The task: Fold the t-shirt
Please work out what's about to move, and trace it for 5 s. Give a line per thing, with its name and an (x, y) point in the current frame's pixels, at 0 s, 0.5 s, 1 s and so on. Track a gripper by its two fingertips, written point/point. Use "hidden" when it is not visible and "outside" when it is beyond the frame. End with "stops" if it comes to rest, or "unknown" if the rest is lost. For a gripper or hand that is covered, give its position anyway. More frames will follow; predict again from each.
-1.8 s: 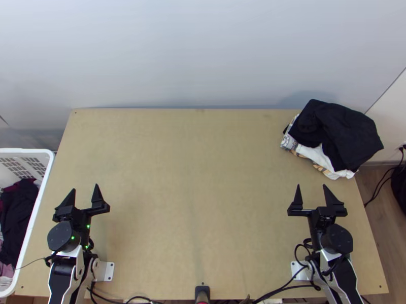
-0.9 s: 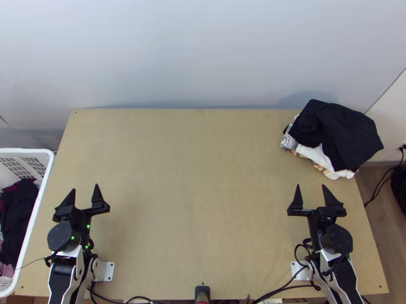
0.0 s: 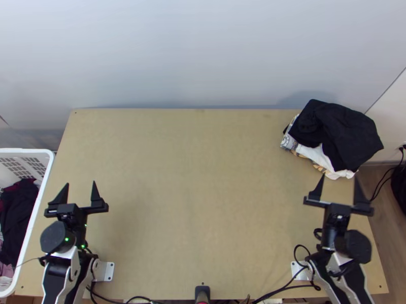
black t-shirt: (15, 217) (15, 217) (15, 217) (15, 217) (15, 217) (14, 217) (13, 218) (10, 203) (25, 144) (100, 156) (174, 168)
robot's left gripper: (70, 183)/(97, 181) (22, 168)/(50, 156) outside outside (1, 226)/(7, 207) (14, 232)/(21, 216) (6, 217)/(6, 217) outside outside (125, 118)/(125, 118) (216, 146)/(216, 146)
robot's right gripper: (323, 171)/(356, 175) (334, 151)/(370, 158) (331, 154)/(366, 161) (327, 156)/(361, 162) (322, 158)/(356, 163) (319, 159)/(352, 163) (319, 159)/(352, 163) (325, 153)/(359, 157) (336, 144)/(374, 149) (348, 140)/(387, 147) (358, 144)/(397, 153)

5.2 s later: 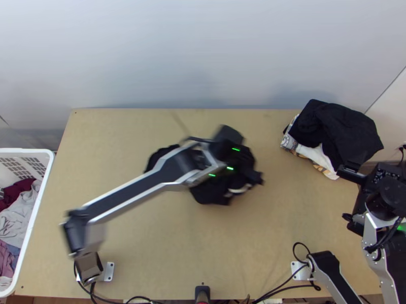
black t-shirt: (204, 172) (225, 186) (225, 186) (225, 186) (225, 186) (225, 185) (226, 184) (228, 182) (228, 182) (228, 181) (222, 172)
robot's left gripper: (249, 158)/(249, 158) (258, 157)/(281, 169) (197, 156)/(220, 164) (153, 171)/(175, 176) (145, 172)/(163, 175) (154, 173)/(155, 173) (150, 159)/(150, 159) (150, 145)/(150, 145) (151, 143)/(151, 143) (150, 143)/(150, 143) (144, 135)/(144, 135)
robot's right gripper: (364, 149)/(402, 160) (357, 157)/(392, 170) (315, 154)/(347, 158) (288, 159)/(318, 158) (280, 161)/(308, 159) (272, 167)/(299, 163) (253, 191)/(277, 183) (223, 202)/(243, 191) (202, 212)/(220, 200) (209, 205)/(213, 202) (226, 172)/(226, 172)

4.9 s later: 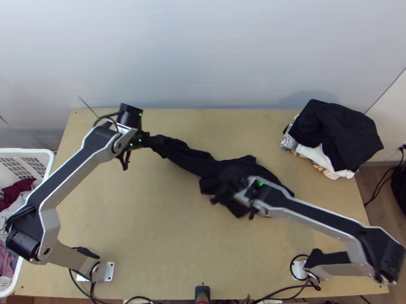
black t-shirt: (226, 177) (206, 154) (206, 133) (210, 144) (220, 180) (217, 186) (222, 169) (225, 169) stops
robot's left gripper: (147, 139)/(147, 139) (124, 113)/(124, 113) (82, 83)/(82, 83) (33, 73)/(33, 73) (79, 144)/(79, 144) (117, 132)/(117, 132) (133, 108)/(133, 108) (140, 112)/(158, 109) (167, 162)/(187, 165) (177, 188)/(195, 193) (181, 191)/(193, 194)
robot's right gripper: (221, 183)/(221, 183) (254, 130)/(254, 130) (309, 99)/(309, 99) (358, 105)/(358, 105) (338, 144)/(338, 144) (299, 153)/(299, 153) (304, 136)/(304, 136) (302, 133)/(302, 133) (299, 134)/(299, 134) (302, 135)/(302, 135) (302, 137)/(302, 137)

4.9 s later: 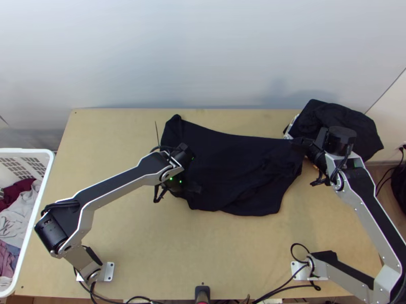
black t-shirt: (226, 170) (226, 170) (226, 169) (227, 169) (227, 168) (227, 169) (227, 169) (229, 167) (222, 135) (206, 99) (200, 112)
robot's left gripper: (180, 191)/(194, 195) (185, 187)/(185, 187) (172, 143)/(172, 143) (165, 161)/(184, 161) (171, 182)/(191, 184) (177, 186)/(196, 189) (187, 188)/(192, 189) (181, 161)/(181, 161) (135, 82)/(135, 82) (82, 28)/(82, 28) (29, 11)/(29, 11)
robot's right gripper: (302, 137)/(302, 137) (302, 139)/(302, 139) (304, 135)/(304, 135) (306, 136)/(306, 136) (307, 137)/(307, 137) (306, 138)/(306, 138) (306, 139)/(306, 139) (309, 132)/(309, 132) (318, 101)/(318, 101) (327, 66)/(327, 66) (353, 49)/(353, 49)

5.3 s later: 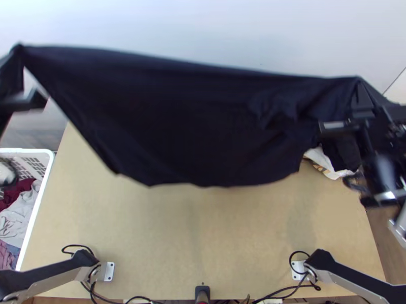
black t-shirt: (197, 120) (197, 158) (203, 146) (200, 162) (197, 177) (199, 178) (202, 175) stops
robot's left gripper: (23, 43)/(23, 43) outside outside outside (22, 137)/(22, 137) (88, 113)/(88, 113) (121, 111)/(121, 111) (130, 112)/(130, 112) (134, 114)/(134, 114) stops
robot's right gripper: (357, 72)/(357, 72) (387, 109)/(387, 109) outside outside (363, 124)/(363, 124) (294, 122)/(294, 122) (277, 109)/(277, 109) (268, 108)/(268, 108) (261, 107)/(269, 110) (249, 115)/(258, 120) (241, 123)/(251, 128)

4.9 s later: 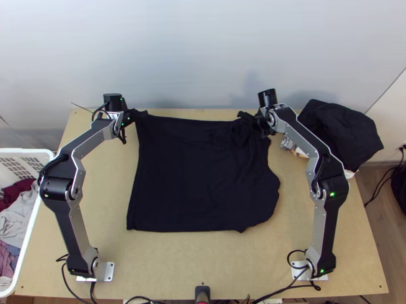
black t-shirt: (202, 175) (202, 175) (202, 174) (195, 161) (195, 159) (195, 167) (196, 173) stops
robot's left gripper: (135, 112)/(135, 112) (134, 111)/(134, 111) (135, 111)/(135, 111) (128, 98)/(128, 98) (126, 99)/(126, 99) (123, 122)/(123, 122) (126, 156)/(126, 156) (125, 168)/(127, 167) (114, 178)/(131, 175) (118, 205)/(135, 204) (122, 207)/(132, 207)
robot's right gripper: (242, 122)/(251, 127) (240, 127)/(251, 132) (243, 125)/(243, 125) (256, 96)/(256, 96) (262, 104)/(262, 104) (265, 128)/(265, 128) (267, 156)/(267, 156) (264, 166)/(271, 169) (263, 158)/(283, 166) (266, 169)/(287, 177) (262, 180)/(283, 187)

